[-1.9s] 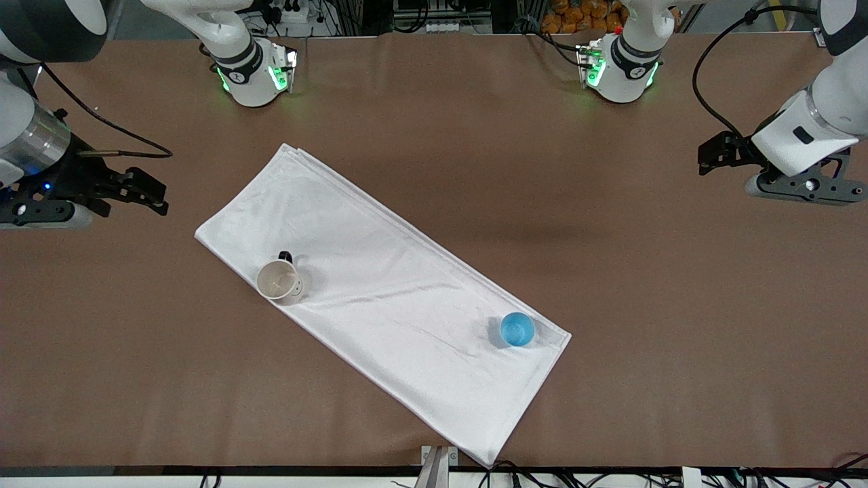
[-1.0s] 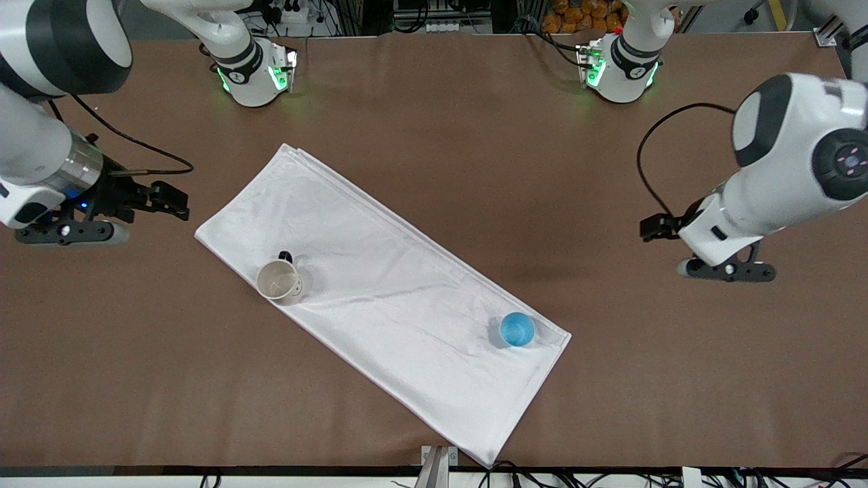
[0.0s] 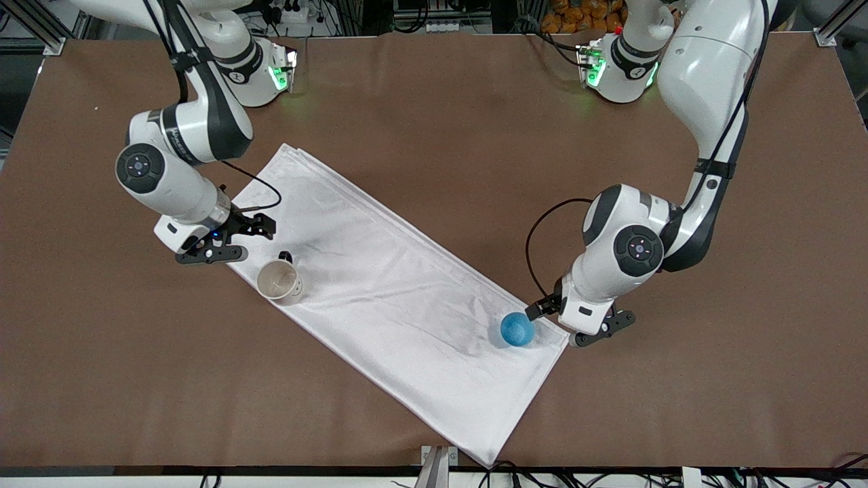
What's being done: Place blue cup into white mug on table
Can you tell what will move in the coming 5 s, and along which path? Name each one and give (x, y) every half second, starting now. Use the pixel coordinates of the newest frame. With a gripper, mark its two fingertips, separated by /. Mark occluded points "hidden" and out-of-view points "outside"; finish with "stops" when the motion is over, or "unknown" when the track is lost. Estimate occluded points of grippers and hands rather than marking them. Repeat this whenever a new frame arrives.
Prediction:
white mug: (279, 281) (279, 281) (279, 281) (279, 281) (278, 284) (349, 265) (435, 223) (480, 205) (491, 210) stops
blue cup: (517, 329) (517, 329) (517, 329) (521, 327) (536, 318) (552, 304) (567, 286) (568, 258) (554, 222) (557, 192) (532, 184)
robot's left gripper: (534, 315)/(568, 299) (531, 325)/(564, 309) (517, 326)/(548, 312) (523, 325)/(537, 318) (546, 316)/(548, 315) (563, 303)/(564, 302) (584, 286)/(585, 286) (585, 257)/(587, 257) (569, 221)/(571, 221) (574, 187)/(576, 186) (549, 186)/(551, 185)
robot's right gripper: (231, 239)/(269, 236) (246, 251)/(282, 247) (254, 254)/(287, 250) (263, 262)/(290, 258) (274, 264)/(281, 263) (331, 253)/(339, 252) (437, 195)/(445, 194) (474, 183)/(482, 182) (483, 192)/(491, 191) (480, 191)/(512, 186) (428, 180)/(470, 175)

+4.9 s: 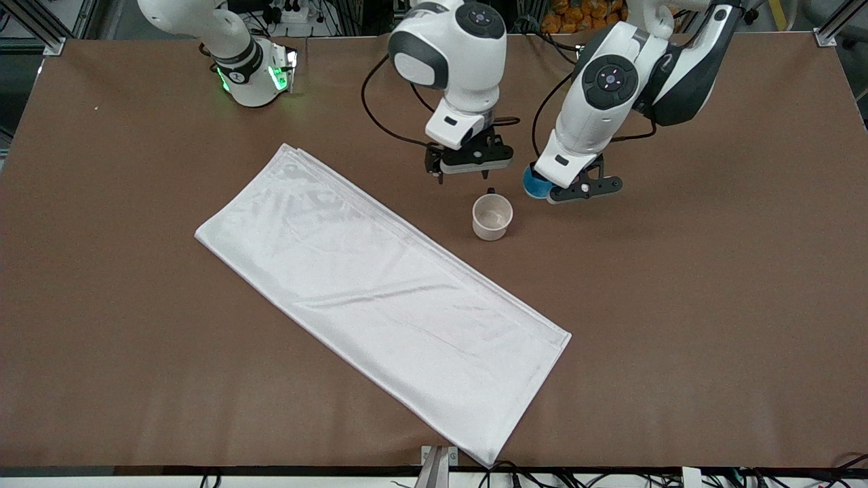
blue cup: (538, 183) (509, 190) (500, 200) (494, 210) stops
robot's left gripper: (553, 181)/(555, 181) (522, 189)/(524, 189) (512, 192)/(514, 192) (506, 208)/(507, 208) (499, 214)/(510, 211) (493, 225)/(527, 215) (580, 249)/(621, 244) (638, 251)/(683, 246) (652, 252)/(698, 246) (687, 237)/(737, 235) (688, 215)/(739, 213)
robot's right gripper: (441, 180)/(482, 176) (331, 193)/(381, 187) (192, 210)/(249, 203) (126, 230)/(180, 225) (134, 232)/(186, 227) (111, 232)/(164, 229) (105, 233)/(158, 231) (111, 232)/(164, 230) (103, 232)/(156, 230) (95, 231)/(149, 230) (95, 229)/(148, 229)

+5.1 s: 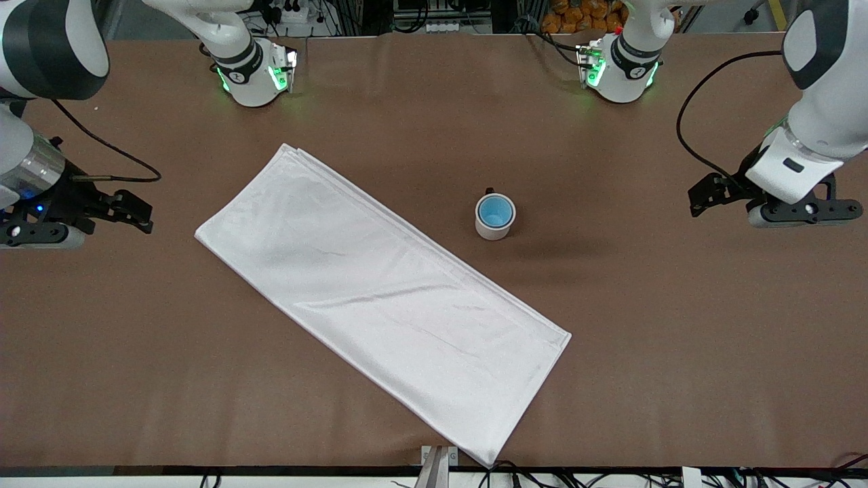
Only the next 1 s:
robot's left gripper: (694, 214)/(746, 212) (710, 211)/(764, 210) (711, 200)/(766, 200)

